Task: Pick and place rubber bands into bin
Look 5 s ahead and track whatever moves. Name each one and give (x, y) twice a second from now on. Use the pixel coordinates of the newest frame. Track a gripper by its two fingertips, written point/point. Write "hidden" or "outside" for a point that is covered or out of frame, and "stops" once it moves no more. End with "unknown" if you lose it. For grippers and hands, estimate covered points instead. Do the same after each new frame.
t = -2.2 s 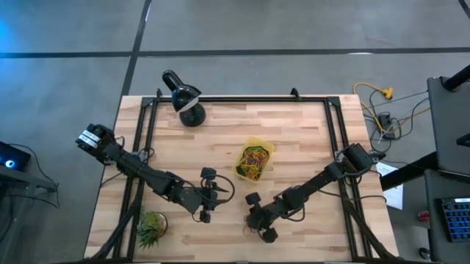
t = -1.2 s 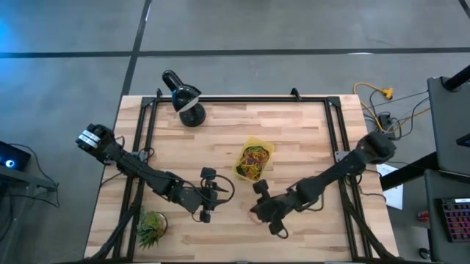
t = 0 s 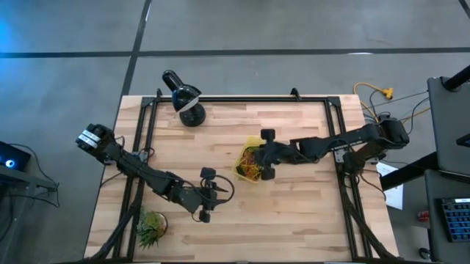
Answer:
robot's left gripper: (228, 191)/(227, 198) (231, 188)/(230, 195) (233, 163)/(235, 170) (229, 137)/(230, 145) (205, 136)/(207, 143) (194, 148)/(195, 155) (188, 155)/(188, 162) (184, 158)/(184, 165) (182, 169)/(180, 176) (187, 153)/(187, 159) (187, 153)/(187, 160)
robot's right gripper: (252, 153)/(252, 153) (253, 157)/(252, 153) (250, 152)/(250, 147) (268, 144)/(269, 140) (293, 142)/(293, 138) (292, 151)/(293, 147) (295, 152)/(295, 149) (297, 153)/(297, 150) (298, 161)/(297, 158) (296, 153)/(296, 150) (296, 158)/(296, 155)

